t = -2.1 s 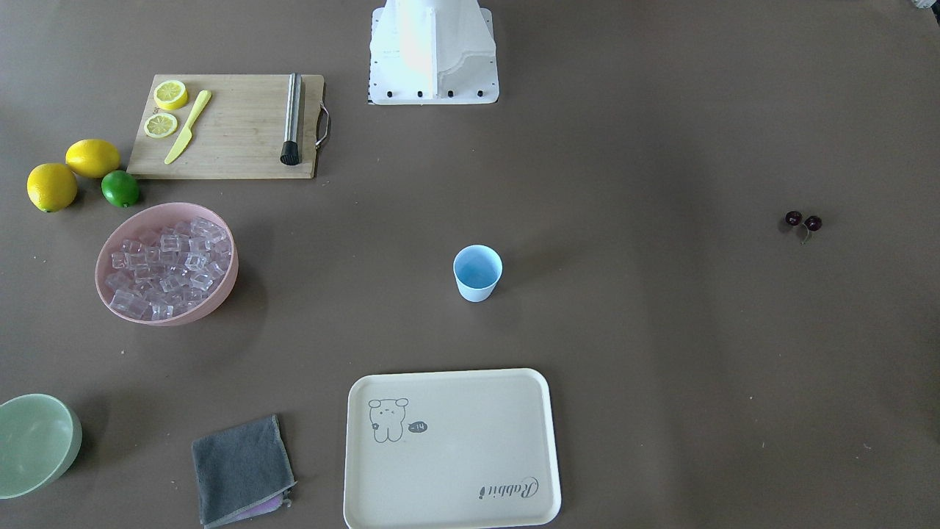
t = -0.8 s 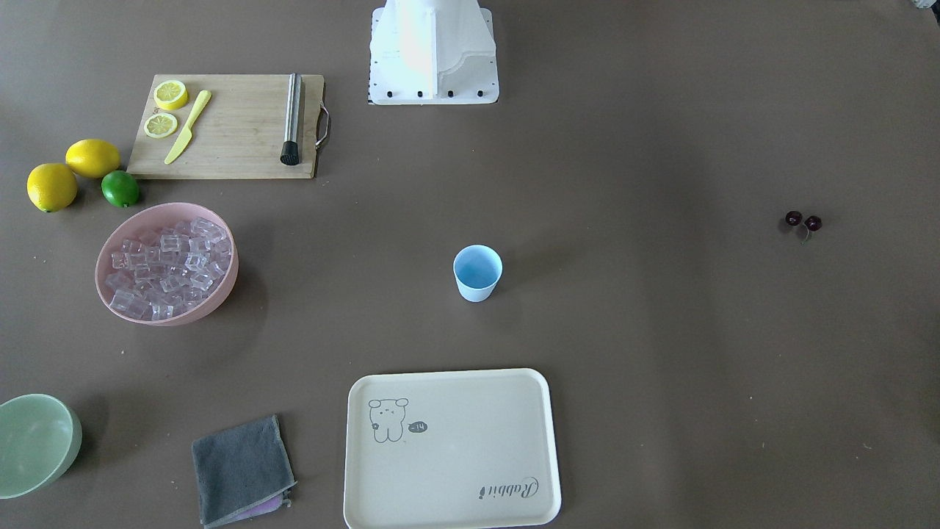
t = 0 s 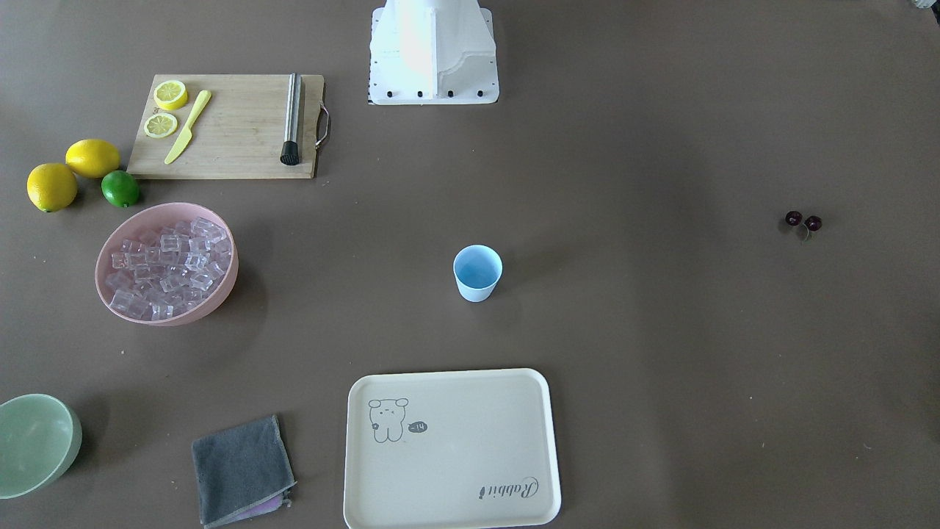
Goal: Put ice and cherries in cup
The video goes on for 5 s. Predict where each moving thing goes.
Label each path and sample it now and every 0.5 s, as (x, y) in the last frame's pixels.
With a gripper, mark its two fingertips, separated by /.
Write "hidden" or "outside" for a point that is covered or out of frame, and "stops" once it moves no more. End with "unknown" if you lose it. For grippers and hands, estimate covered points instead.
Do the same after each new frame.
clear ice cube: (197, 257) (197, 257) (197, 257) (197, 257) (197, 257) (197, 257) (197, 257) (198, 256) (200, 256) (176, 263) (202, 262)
robot's right gripper: outside outside (125, 271)/(59, 286) (204, 252)/(146, 265) (218, 247)/(171, 259) (216, 251)/(170, 262) (214, 252)/(170, 261) (213, 252)/(174, 259) (212, 254)/(196, 256) (192, 263)/(175, 265) (190, 269)/(171, 271)

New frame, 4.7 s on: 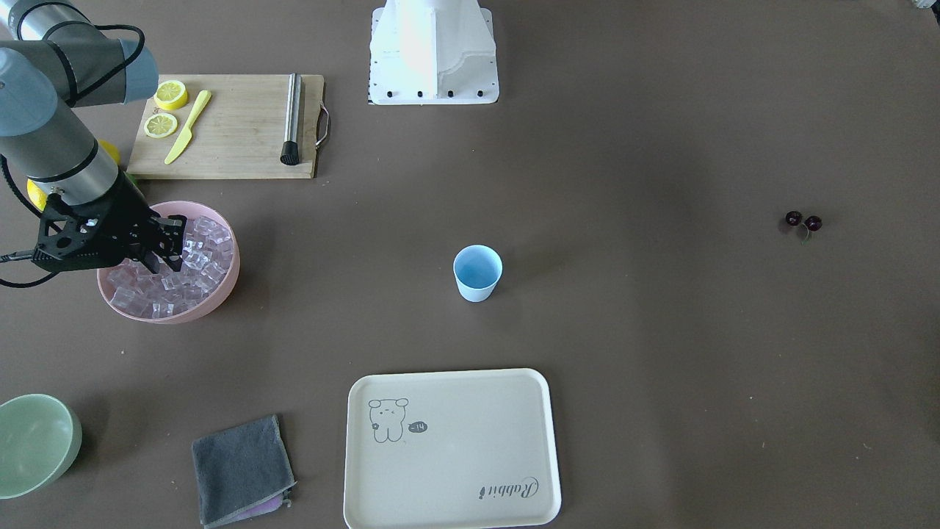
clear ice cube: (166, 266) (218, 261) (289, 258) (369, 257) (439, 256) (458, 261) (472, 264) hidden hidden hidden hidden
robot's left gripper: outside outside outside/(933, 278) outside/(927, 275) outside/(911, 268) outside/(898, 266) outside/(897, 265) outside/(897, 264) outside/(897, 262) outside/(897, 255) outside/(896, 252)
robot's right gripper: (180, 267)/(162, 269) (215, 269)/(197, 271) (330, 247)/(312, 249) (411, 233)/(394, 236) (455, 268)/(438, 271) (482, 278)/(466, 281) (488, 276)/(469, 280) (485, 260)/(428, 277) (363, 280)/(304, 295) (251, 281)/(186, 286) (203, 282)/(140, 280)

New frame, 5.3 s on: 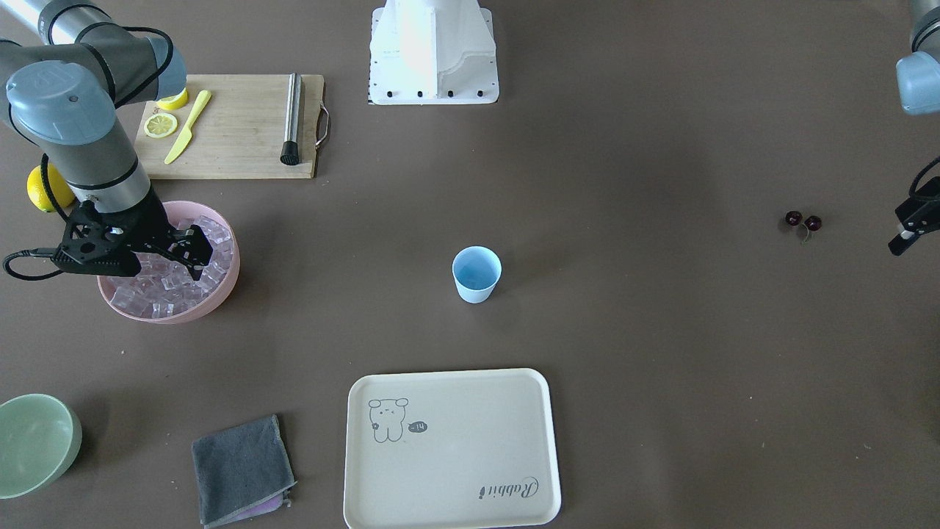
clear ice cube: (192, 262) (192, 262) (192, 262) (193, 261) (201, 259) (243, 259) (285, 259) (337, 264) (392, 271) (439, 275) (458, 270)
robot's left gripper: outside/(896, 251) outside/(896, 250) outside/(898, 250) outside/(899, 251) outside/(898, 251) outside/(894, 249) outside/(880, 244) (923, 261)/(858, 241) (916, 260)/(851, 239) (915, 258)/(850, 238) (914, 248)/(850, 229)
robot's right gripper: (199, 276)/(139, 272) (206, 268)/(171, 266) (214, 262)/(181, 260) (208, 261)/(177, 259) (206, 260)/(186, 259) (200, 255)/(179, 255) (277, 253)/(256, 254) (361, 258)/(339, 260) (423, 272)/(402, 274) (452, 273)/(432, 277) (469, 269)/(450, 274)

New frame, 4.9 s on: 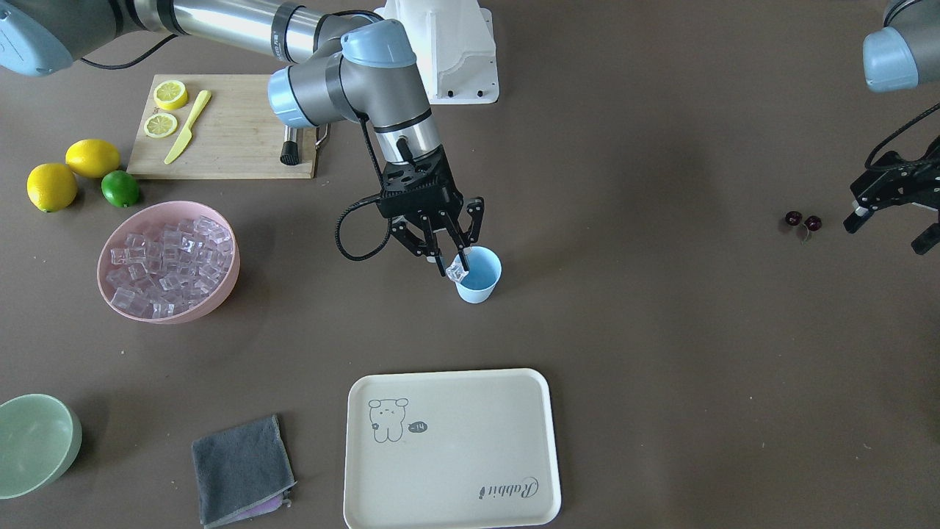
robot's right gripper: (467, 270)/(448, 274) (482, 260)/(464, 265) (498, 250)/(456, 262) (483, 243)/(426, 261) (385, 220)/(323, 234) (292, 247)/(228, 249) (227, 261)/(163, 257) (198, 256)/(136, 250) (195, 249)/(138, 243) (193, 246)/(156, 241) (186, 241)/(159, 237)

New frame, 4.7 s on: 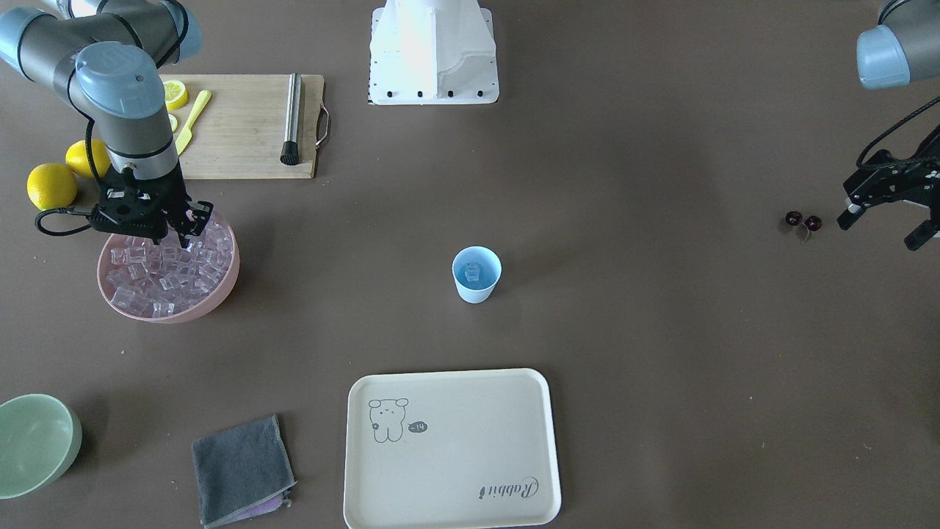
clear ice cube: (170, 242) (169, 244) (168, 245) (167, 247) (223, 258) (282, 267) (347, 269) (412, 272) (461, 272) (478, 267) (480, 271)
robot's left gripper: (907, 245)/(844, 226) (911, 248)/(846, 229) (902, 248)/(838, 229) (899, 248)/(835, 229) (884, 249)/(822, 228) (867, 249)/(805, 226) (845, 248)/(785, 225) stops
robot's right gripper: (187, 245)/(161, 241) (187, 240)/(159, 236) (191, 240)/(174, 237) (182, 251)/(164, 248) (219, 267)/(200, 266) (301, 269)/(281, 270) (383, 257)/(363, 258) (440, 274)/(423, 277) (477, 283)/(460, 287) (496, 279)/(480, 283) (489, 268)/(473, 273)

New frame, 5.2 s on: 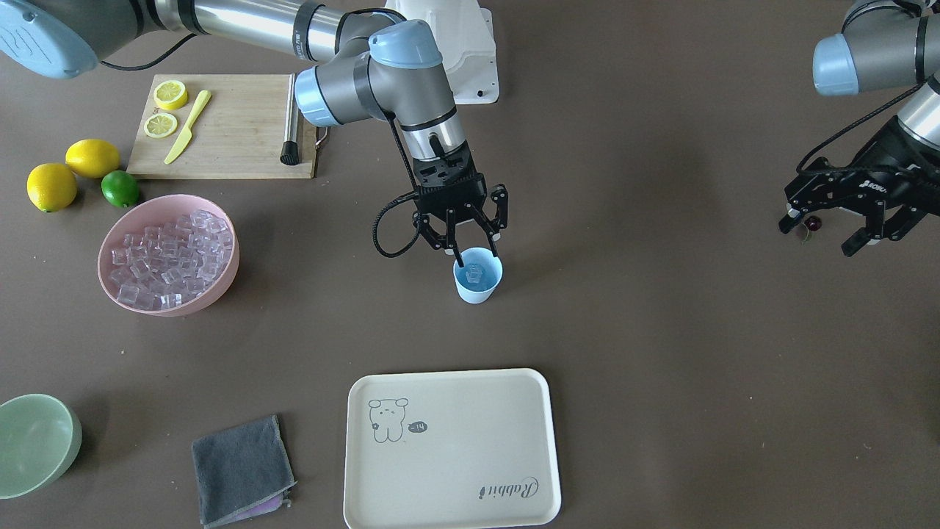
robot's left gripper: (844, 251)/(785, 230) (844, 250)/(785, 228) (853, 257)/(794, 238) (868, 256)/(809, 237) (912, 251)/(852, 234) (920, 247)/(865, 236) (884, 245)/(834, 231) (858, 234)/(813, 219) (843, 227)/(803, 212) (840, 229)/(805, 215) (832, 228)/(809, 219)
robot's right gripper: (491, 259)/(469, 266) (475, 238)/(418, 256) (333, 273)/(267, 290) (125, 302)/(46, 321) outside outside outside outside outside stops

